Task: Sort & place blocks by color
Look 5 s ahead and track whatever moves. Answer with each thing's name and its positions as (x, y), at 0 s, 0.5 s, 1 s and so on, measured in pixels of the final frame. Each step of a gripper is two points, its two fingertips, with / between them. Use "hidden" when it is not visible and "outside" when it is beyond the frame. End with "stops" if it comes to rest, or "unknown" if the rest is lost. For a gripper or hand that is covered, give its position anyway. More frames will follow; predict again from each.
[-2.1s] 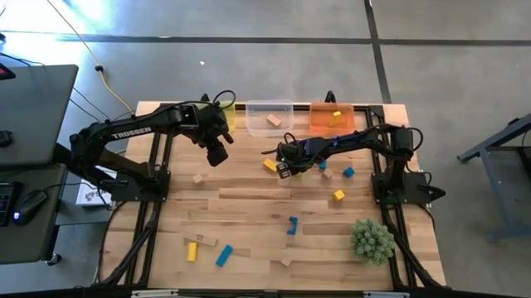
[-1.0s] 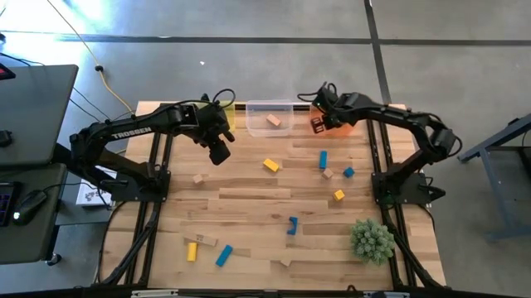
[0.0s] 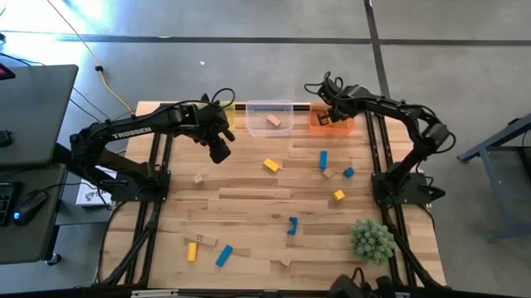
robot's left gripper: (220, 139)/(225, 146) (224, 137)/(228, 144) (224, 137)/(228, 144) (224, 137)/(228, 144) (218, 134)/(226, 143) (221, 145)/(227, 155) (223, 163)/(229, 173) (220, 184)/(226, 194) (213, 202)/(220, 212) (209, 210)/(217, 219) (210, 208)/(217, 218)
robot's right gripper: (336, 117)/(340, 116) (333, 114)/(336, 114) (328, 118)/(334, 116) (323, 121)/(331, 119) (316, 126)/(324, 124) (303, 151)/(311, 149) (313, 177)/(320, 173) (310, 200)/(314, 193) (298, 217)/(297, 208) (297, 229)/(291, 221) (297, 233)/(290, 227)

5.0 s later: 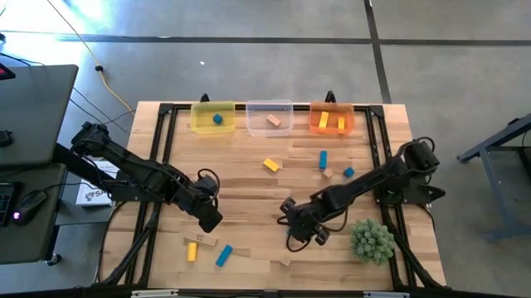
blue arch block: (292, 225) hidden hidden hidden hidden hidden (250, 132) (246, 103) (241, 88) (237, 86) (234, 90)
robot's left gripper: (210, 208)/(217, 218) (210, 208)/(217, 218) (210, 208)/(218, 217) (212, 203)/(220, 213) (218, 184)/(226, 194) (217, 148)/(226, 157) (214, 122)/(223, 130) (219, 106)/(226, 113) (226, 100)/(230, 105) (233, 97)/(232, 101) (236, 95)/(234, 98)
robot's right gripper: (297, 233)/(290, 227) (297, 231)/(290, 225) (296, 230)/(292, 226) (293, 226)/(293, 226) (274, 208)/(274, 208) (258, 169)/(258, 169) (252, 135)/(252, 135) (245, 103)/(245, 103) (240, 88)/(240, 88) (237, 83)/(237, 83) (234, 88)/(234, 88)

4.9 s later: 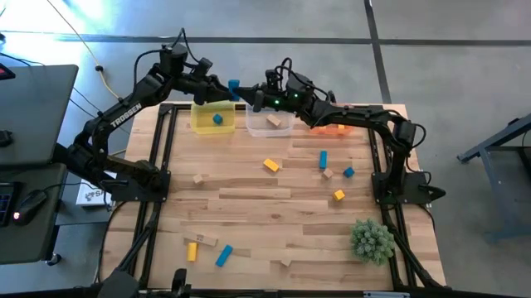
blue arch block: (234, 90) (233, 90) (233, 90) (234, 89) (228, 86) (220, 90) (217, 103) hidden (204, 117) hidden hidden
robot's left gripper: (235, 94)/(233, 97) (237, 97)/(235, 100) (237, 97)/(236, 98) (237, 97)/(236, 98) (232, 91)/(233, 93) (220, 93)/(224, 95) (210, 111)/(214, 113) (209, 114)/(213, 117) (206, 115)/(213, 119) (204, 118)/(212, 123) (210, 117)/(218, 123)
robot's right gripper: (234, 89)/(234, 89) (234, 89)/(234, 89) (234, 88)/(234, 88) (234, 87)/(235, 85) (245, 67)/(248, 66) (251, 65)/(253, 63) (254, 88)/(257, 87) (253, 113)/(256, 110) (254, 130)/(258, 125) (263, 146)/(269, 140) (269, 158)/(275, 151)

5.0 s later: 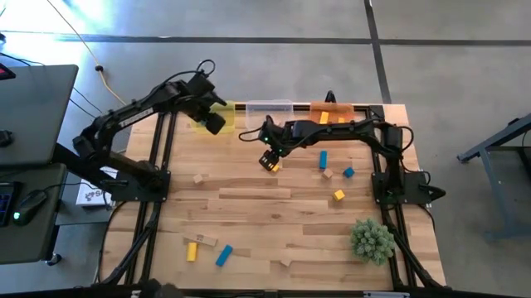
yellow rectangular block: (270, 166) hidden hidden hidden hidden hidden hidden (335, 106) (334, 109) (332, 113) (333, 117)
robot's right gripper: (269, 158)/(275, 151) (270, 168)/(275, 161) (271, 172)/(276, 165) (273, 171)/(275, 168) (283, 155)/(285, 151) (305, 129)/(309, 125) (327, 115)/(331, 112) (337, 114)/(341, 112) (332, 113)/(335, 111) (331, 119)/(335, 117) (331, 119)/(335, 117)

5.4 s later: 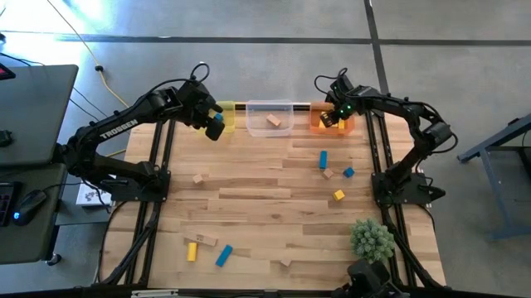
long blue block: (224, 256) (224, 256) (224, 256) (224, 256) (224, 256) (224, 256) hidden hidden hidden (224, 251) (231, 246)
robot's left gripper: (215, 122)/(222, 128) (214, 129)/(222, 133) (219, 154)/(227, 158) (216, 184)/(225, 189) (216, 220)/(225, 226) (217, 244)/(227, 249) (217, 254)/(227, 258) (216, 258)/(226, 263) (215, 257)/(225, 261) (213, 252)/(218, 255) (220, 249)/(223, 251)
robot's right gripper: (330, 119)/(337, 116) (325, 114)/(332, 111) (320, 121)/(327, 117) (312, 139)/(319, 135) (307, 156)/(313, 150) stops

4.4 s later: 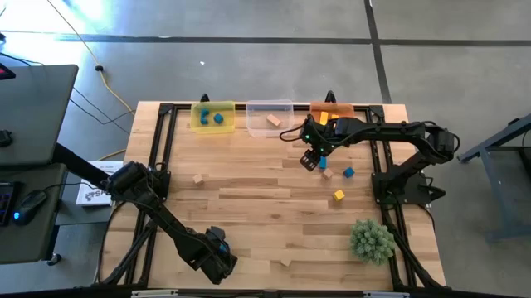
long blue block: (222, 252) (229, 247) (237, 242) (243, 231) (248, 196) (246, 163) (238, 132) (226, 101) (211, 99) (212, 109) (211, 113)
robot's left gripper: (213, 252)/(219, 256) (217, 251)/(220, 254) (226, 249)/(229, 252) (239, 237)/(241, 240) (247, 197)/(249, 200) (246, 178)/(248, 181) (245, 150)/(248, 152) (222, 106)/(226, 108) (204, 105)/(208, 107) (208, 114)/(211, 115) (209, 117)/(213, 119)
robot's right gripper: (309, 158)/(315, 151) (308, 158)/(314, 152) (298, 164)/(304, 159) (291, 166)/(294, 159) (281, 162)/(281, 153) (272, 156)/(268, 146) (269, 150)/(265, 139) (268, 133)/(269, 123) (271, 127)/(275, 118) (276, 130)/(281, 123) (288, 142)/(294, 136)

